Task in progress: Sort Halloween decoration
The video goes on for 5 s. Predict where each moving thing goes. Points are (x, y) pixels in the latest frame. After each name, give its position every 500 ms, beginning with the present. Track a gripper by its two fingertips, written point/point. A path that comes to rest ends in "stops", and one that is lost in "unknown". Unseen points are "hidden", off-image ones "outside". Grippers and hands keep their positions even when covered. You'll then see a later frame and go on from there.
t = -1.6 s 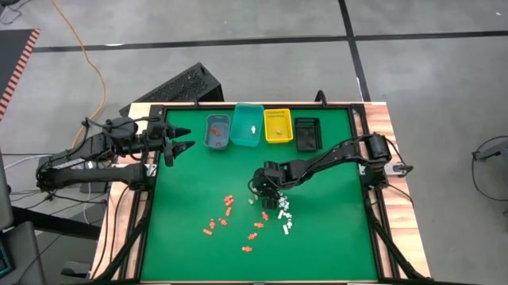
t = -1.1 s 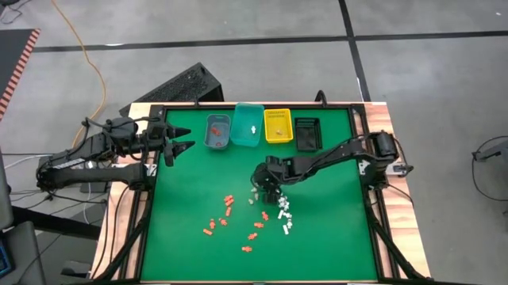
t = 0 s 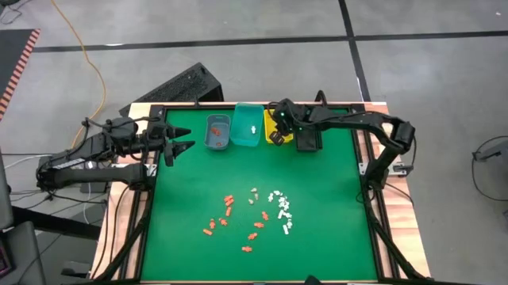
small beige skull: (254, 190) (254, 190) (254, 190) (254, 190) (254, 190) hidden hidden hidden (227, 231) stops
robot's right gripper: (276, 126)/(277, 124) (273, 129)/(277, 124) (257, 162)/(258, 155) (251, 181)/(252, 172) (250, 192)/(250, 184) (253, 193)/(253, 186) (253, 191)/(254, 186) (253, 188)/(254, 188) (252, 182)/(252, 182) (255, 201)/(255, 195) (258, 199)/(259, 189)

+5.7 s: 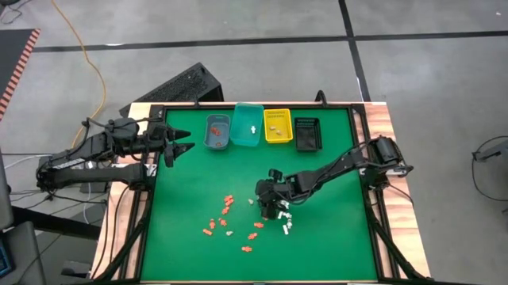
robot's right gripper: (257, 201)/(259, 192) (259, 202)/(261, 193) (258, 201)/(260, 196) (258, 198)/(258, 197) (258, 185)/(258, 185) (274, 136)/(274, 135) (273, 132)/(277, 128) (254, 173)/(256, 165) (250, 200)/(252, 191) (247, 206)/(250, 198) (247, 203)/(250, 195)

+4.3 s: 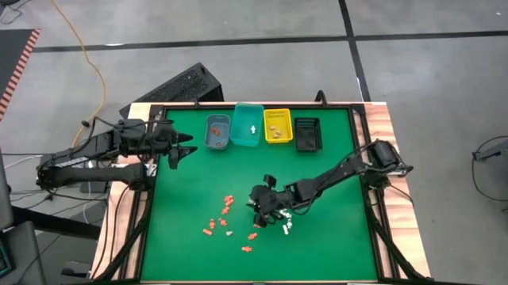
small beige skull: (251, 201) (251, 201) (251, 201) (251, 201) (250, 201) (247, 190) (245, 174) hidden hidden hidden hidden
robot's right gripper: (247, 205)/(249, 197) (246, 201)/(250, 193) (247, 202)/(251, 195) (248, 204)/(252, 197) (250, 203)/(251, 201) (245, 196)/(245, 195) (249, 150)/(250, 148) (271, 121)/(272, 120) (272, 125)/(276, 122) (253, 148)/(256, 142) (237, 193)/(237, 185)

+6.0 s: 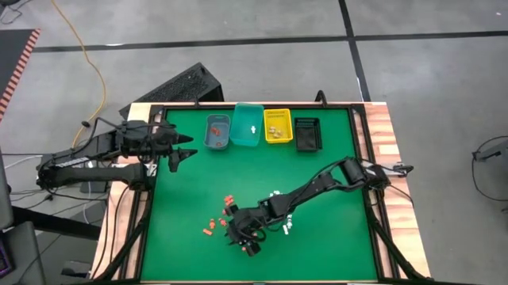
small beige skull: hidden hidden (229, 233) (229, 233) (227, 231) hidden hidden (237, 150) (263, 129) (279, 125) hidden
robot's left gripper: (193, 140)/(197, 150) (193, 140)/(197, 150) (193, 139)/(197, 150) (193, 139)/(197, 150) (193, 139)/(197, 150) (193, 139)/(197, 150) (194, 137)/(197, 147) (187, 133)/(190, 144) (186, 132)/(189, 143) stops
robot's right gripper: (228, 245)/(225, 237) (226, 235)/(223, 228) (230, 236)/(227, 229) (230, 237)/(227, 230) (230, 233)/(229, 230) (230, 230)/(229, 229) (228, 208)/(228, 207) (238, 151)/(239, 150) (264, 129)/(264, 128) (278, 123)/(279, 123) (273, 127)/(277, 122)

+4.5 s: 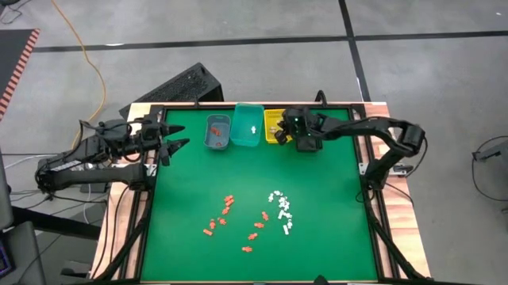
small beige skull: (279, 125) hidden hidden (285, 133) (285, 133) (285, 133) (285, 133) (285, 134) (285, 134) hidden hidden
small orange figure: (229, 198) (229, 198) (229, 198) (229, 198) (229, 198) (229, 198) (228, 198) (227, 200) (228, 197) (231, 181) (235, 165)
robot's right gripper: (278, 123)/(279, 123) (273, 127)/(277, 122) (256, 162)/(257, 155) (233, 181)/(233, 174) (221, 195)/(219, 188) (226, 199)/(224, 192) (228, 201)/(226, 195) (230, 204)/(228, 198) (230, 201)/(230, 200) (227, 191)/(227, 191) (233, 155)/(233, 155)

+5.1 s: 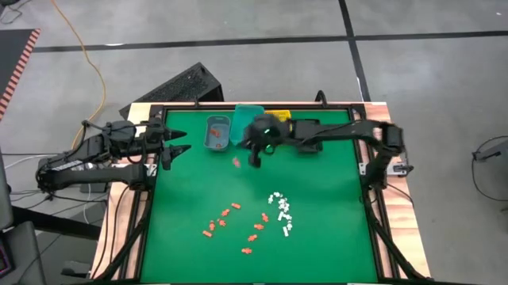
small orange figure: (236, 162) (231, 166) (229, 168) (229, 168) (229, 168) (230, 167) (252, 151) (278, 136) hidden hidden hidden
robot's right gripper: (238, 144)/(238, 144) (270, 136)/(270, 136) (236, 162)/(238, 156) (222, 169)/(227, 159) (227, 172)/(231, 164) (231, 171)/(231, 170) (230, 157)/(230, 157) (277, 135)/(278, 135) (309, 129)/(310, 129) (305, 129)/(312, 128) (276, 147)/(282, 140)

